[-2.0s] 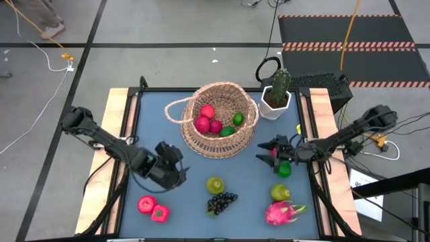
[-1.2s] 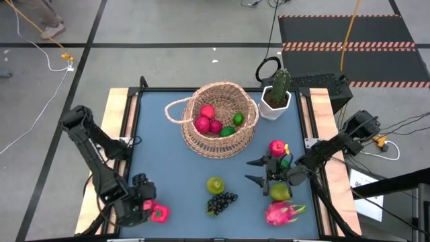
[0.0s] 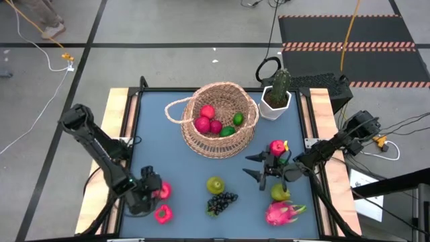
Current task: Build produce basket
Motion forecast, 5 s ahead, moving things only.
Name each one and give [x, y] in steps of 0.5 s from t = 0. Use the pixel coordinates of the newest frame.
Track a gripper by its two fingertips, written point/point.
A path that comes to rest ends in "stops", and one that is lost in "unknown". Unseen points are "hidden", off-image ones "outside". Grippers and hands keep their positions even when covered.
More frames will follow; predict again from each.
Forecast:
red apple: [161, 190] [170, 174] [186, 157] [194, 138] [203, 124] [212, 110] [216, 111] [222, 108] [232, 101] stops
robot's left gripper: [161, 182]/[162, 196] [169, 168]/[173, 182] [186, 151]/[190, 167] [191, 129]/[197, 146] [204, 109]/[209, 124] [210, 103]/[218, 117] [208, 103]/[216, 119] [201, 111]/[208, 128] [185, 161]/[187, 183] [172, 198]/[170, 218] [164, 202]/[161, 222]

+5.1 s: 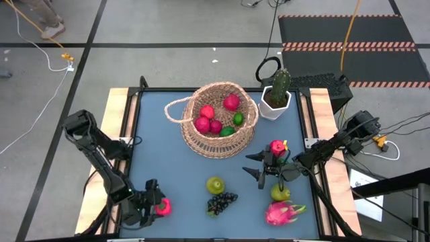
red bell pepper: [162, 207] [179, 188] [191, 163] [203, 138] [215, 114] [220, 115] [222, 115] stops
green pear: [215, 185] [215, 185] [215, 185] [215, 185] [215, 185] [215, 185] [216, 185] [216, 180] [214, 141] [213, 116] [212, 113]
robot's left gripper: [166, 199]/[163, 218] [184, 184]/[184, 197] [205, 127]/[209, 143] [210, 99]/[218, 111] [211, 99]/[220, 114] [217, 163]/[213, 178] [219, 181]/[216, 192] [220, 180]/[219, 186] [219, 144]/[219, 152] [204, 99]/[211, 108] [215, 141]/[215, 159]

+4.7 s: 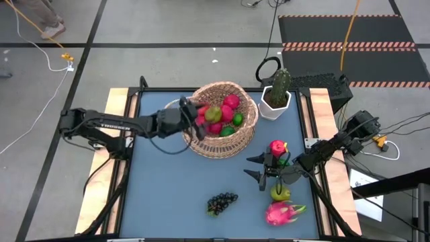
black grape bunch: [221, 203] [221, 203] [221, 203] [221, 203] [223, 200] [219, 198] [214, 185] [211, 163] [209, 140] [209, 132] hidden
robot's left gripper: [207, 104]/[215, 118] [214, 169]/[211, 185] [219, 191]/[217, 206] [215, 197]/[215, 209] [216, 201]/[216, 203] [214, 195]/[214, 197] [208, 182]/[208, 184] [206, 129]/[207, 131] [210, 105]/[214, 114] [231, 123]/[231, 140] [268, 141]/[265, 157]
robot's right gripper: [243, 169]/[246, 159] [243, 168]/[246, 158] [243, 164]/[246, 155] [243, 164]/[246, 155] [242, 166]/[246, 157] [249, 176]/[248, 166] [251, 202]/[249, 188] [252, 198]/[252, 184] [250, 184]/[252, 170] [251, 163]/[251, 149] [254, 164]/[254, 149]

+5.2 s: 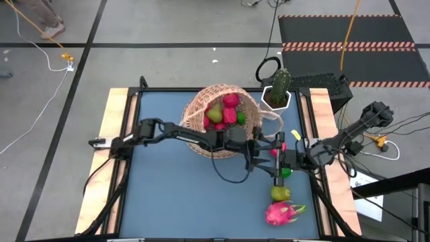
red apple: [230, 99] [221, 98] [219, 98] [219, 97] [218, 95] stops
red bell pepper: [229, 116] [225, 113] [224, 113] [224, 111] [225, 109] [225, 105] stops
black grape bunch: hidden hidden [211, 132] [213, 130] [215, 126] stops
round red fruit: [277, 148] [277, 148] [277, 148] [277, 148] [277, 148] [277, 151] [277, 149] [277, 149] [273, 161] [268, 177] [263, 192]
robot's left gripper: [274, 144]/[271, 160] [259, 120]/[258, 136] [267, 154]/[261, 171] [283, 144]/[281, 160] [282, 139]/[282, 155] [280, 144]/[279, 159] [277, 140]/[279, 154] [276, 144]/[277, 153] [282, 148]/[281, 159] [274, 147]/[274, 156] [271, 168]/[261, 183]
robot's right gripper: [255, 163]/[256, 148] [256, 163]/[256, 148] [278, 182]/[273, 166] [276, 177]/[271, 161] [271, 177]/[267, 161] [270, 174]/[267, 158] [270, 174]/[267, 158] [270, 173]/[267, 158] [268, 163]/[268, 147] stops

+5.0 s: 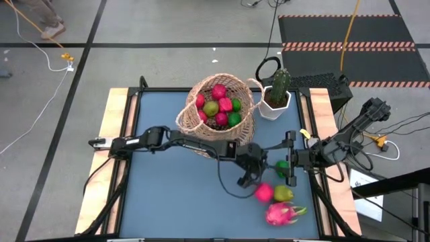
round red fruit: [263, 192] [260, 199] [255, 194] [250, 187] [246, 181] [241, 170] [231, 150] [222, 137] [213, 123] stops
robot's left gripper: [271, 168]/[261, 183] [267, 172]/[256, 187] [266, 187]/[255, 203] [264, 178]/[256, 194] [253, 172]/[250, 188] [251, 167]/[248, 182] [238, 126]/[240, 142] [221, 88]/[228, 103] [228, 97]/[236, 114] [262, 160]/[263, 180] [283, 160]/[283, 179]
robot's right gripper: [267, 164]/[267, 148] [266, 164]/[266, 149] [256, 164]/[257, 149] [257, 172]/[256, 157] [254, 175]/[253, 160] [256, 175]/[255, 161] [257, 178]/[256, 163] [259, 179]/[259, 164] [260, 173]/[261, 159] [267, 167]/[270, 153] [268, 169]/[270, 155]

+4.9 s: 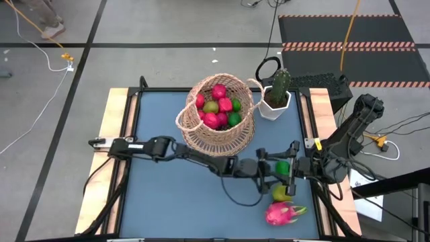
large green lime: [283, 168] [283, 168] [283, 168] [283, 168] [283, 167] [275, 160] [256, 136] [224, 111] [219, 107] stops
robot's left gripper: [280, 161]/[281, 180] [285, 156]/[279, 172] [287, 161]/[280, 176] [287, 166]/[280, 181] [285, 166]/[282, 175] [282, 160]/[279, 169] [258, 130]/[258, 141] [224, 93]/[228, 106] [232, 108]/[237, 125] [267, 171]/[264, 192] [285, 187]/[280, 206]
robot's right gripper: [268, 169]/[270, 155] [268, 170]/[270, 155] [268, 170]/[269, 156] [268, 169]/[270, 155] [268, 168]/[270, 154] [270, 162]/[274, 148] [271, 162]/[274, 148] [273, 161]/[276, 147] [271, 160]/[275, 147] [274, 164]/[277, 152] [274, 173]/[275, 162]

